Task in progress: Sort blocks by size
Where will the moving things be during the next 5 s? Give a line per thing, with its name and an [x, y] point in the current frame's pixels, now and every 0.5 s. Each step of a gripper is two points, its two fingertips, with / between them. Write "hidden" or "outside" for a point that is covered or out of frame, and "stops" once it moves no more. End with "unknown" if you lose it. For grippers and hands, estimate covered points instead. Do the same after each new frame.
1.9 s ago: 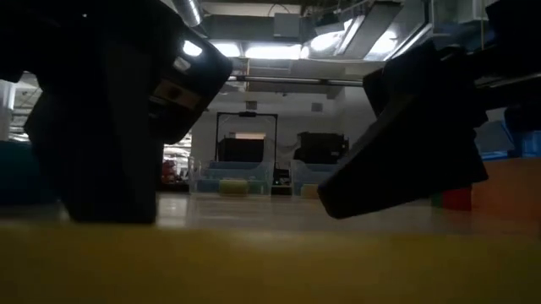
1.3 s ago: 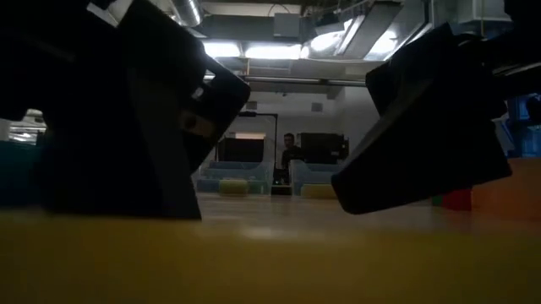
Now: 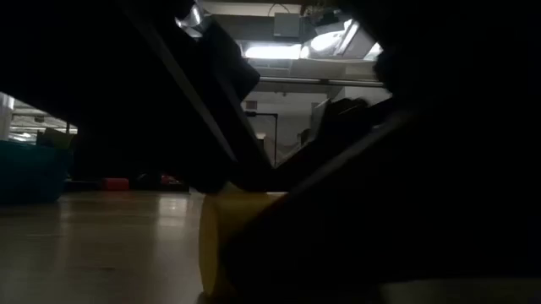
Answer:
long yellow cylinder block: [292, 246] [316, 208] [260, 142] [228, 127] [230, 149] [232, 172] [234, 182] stops
robot's left gripper: [261, 187]/[230, 187] [201, 72]/[191, 67] outside [168, 11]/[168, 11] [181, 47]/[181, 47] [180, 72]/[180, 73] [162, 110]/[167, 113] [130, 151]/[136, 155] [122, 167]/[128, 170] [123, 167]/[131, 170] [125, 158]/[132, 160]
robot's right gripper: [203, 262]/[216, 219] [208, 269]/[215, 249] [180, 107]/[192, 114] [198, 97]/[207, 100] [232, 115]/[239, 118] [237, 118]/[246, 121] [240, 127]/[248, 130] [250, 96]/[258, 100] [256, 103]/[263, 106] [259, 107]/[265, 110] [259, 107]/[265, 110]

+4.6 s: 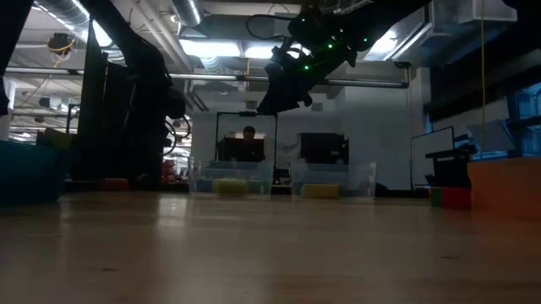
robot's left gripper: [124, 167]/[131, 170] [128, 157]/[136, 159] [155, 145]/[162, 146] [138, 161]/[143, 162] [127, 158]/[130, 160] [128, 159]/[136, 164] [125, 168]/[130, 173] [123, 172]/[125, 177] [124, 181]/[127, 184] [125, 170]/[128, 173] [104, 169]/[115, 175]
robot's right gripper: [259, 107]/[265, 110] [259, 107]/[265, 110] [259, 107]/[265, 110] [259, 109]/[266, 111] [263, 113]/[269, 116] [264, 115]/[270, 117] [267, 119]/[273, 121] [270, 123]/[276, 125] stops

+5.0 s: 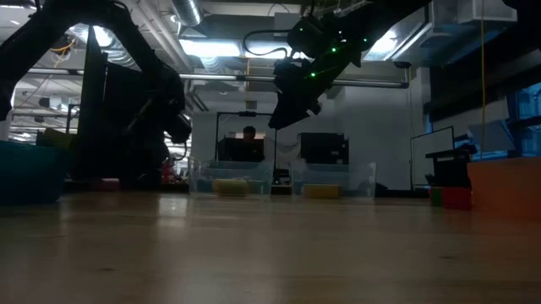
robot's left gripper: [104, 169]/[115, 175] [109, 173]/[121, 179] [108, 179]/[120, 185] [107, 179]/[117, 184] [111, 180]/[117, 183] [113, 181]/[117, 183] [114, 181]/[117, 184] [113, 181]/[115, 183] [113, 181]/[115, 182] [121, 185]/[124, 188] [120, 185]/[122, 187]
robot's right gripper: [270, 123]/[276, 125] [272, 124]/[278, 126] [272, 125]/[278, 127] [274, 126]/[280, 128] [276, 129]/[282, 130] [276, 129]/[282, 130] [276, 129]/[282, 130] [279, 132]/[285, 133] stops

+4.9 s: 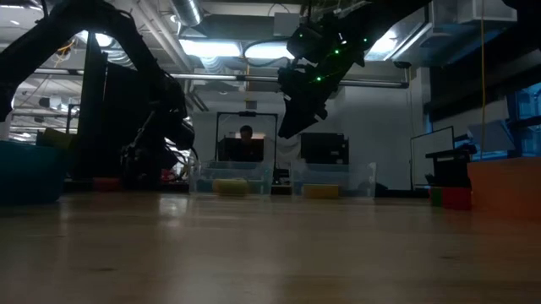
red cylinder block: [107, 184] [107, 184] [107, 184] [107, 184] [109, 184] [113, 184] [113, 184] [115, 184] [111, 177] [145, 156] [197, 150]
robot's left gripper: [120, 185]/[122, 187] [117, 183]/[121, 186] [115, 183]/[116, 184] [116, 183]/[117, 184] [112, 179]/[113, 180] [120, 176]/[121, 176] [112, 180]/[115, 182] [117, 186]/[119, 187] [114, 179]/[115, 179] [146, 158]/[148, 157] [210, 149]/[211, 144]
robot's right gripper: [280, 132]/[286, 134] [280, 132]/[286, 134] [280, 132]/[286, 134] [280, 132]/[286, 134] [280, 132]/[285, 134] [281, 122]/[287, 124] [286, 126]/[291, 128] [286, 126]/[291, 128] [287, 124]/[292, 125] [325, 107]/[329, 107] [384, 95]/[385, 96]

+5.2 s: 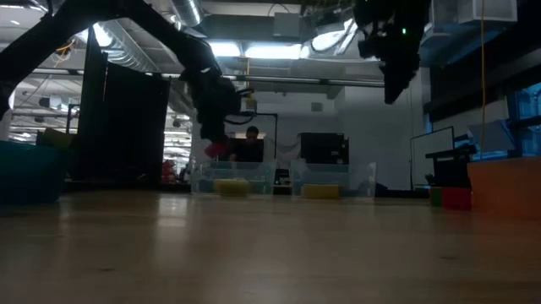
red cylinder block: [218, 148] [250, 182] [256, 187] stops
robot's left gripper: [222, 149]/[222, 144] [247, 152]/[248, 149] [248, 142]/[250, 137] [275, 104]/[273, 95] [257, 75]/[250, 62] [262, 61]/[250, 52] [283, 97]/[283, 91] [221, 98]/[223, 93] [188, 90]/[190, 84] [181, 105]/[182, 99] [181, 105]/[182, 99]
robot's right gripper: [389, 102]/[393, 101] [408, 137]/[417, 136] [436, 167]/[447, 165] [432, 180]/[443, 176] [433, 180]/[444, 176] [431, 180]/[442, 177] [438, 181]/[449, 178] [438, 181]/[450, 178] [437, 181]/[449, 178] [429, 182]/[444, 183] [426, 182]/[441, 182]

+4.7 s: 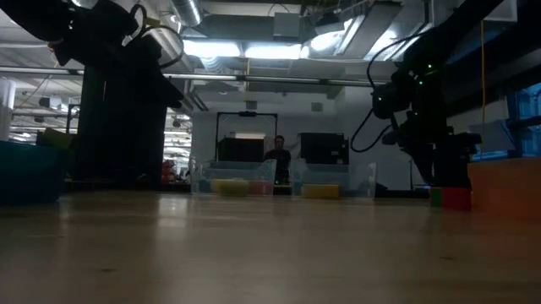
small red cube: hidden hidden hidden hidden [420, 187] [375, 140] [370, 70] [407, 37] hidden hidden hidden
robot's left gripper: [181, 105]/[182, 99] [181, 105]/[182, 99] [174, 115]/[176, 109] [175, 114]/[177, 108] [175, 113]/[177, 108] [164, 109]/[166, 104] [154, 112]/[157, 104] [159, 102]/[160, 94] [152, 118]/[156, 114] [148, 118]/[153, 115] [148, 121]/[153, 121]
robot's right gripper: [429, 182]/[444, 182] [434, 182]/[449, 180] [441, 193]/[457, 190] [437, 195]/[446, 195] [417, 192]/[426, 193] [369, 140]/[375, 142] [362, 57]/[367, 63] [430, 18]/[434, 27] outside outside outside

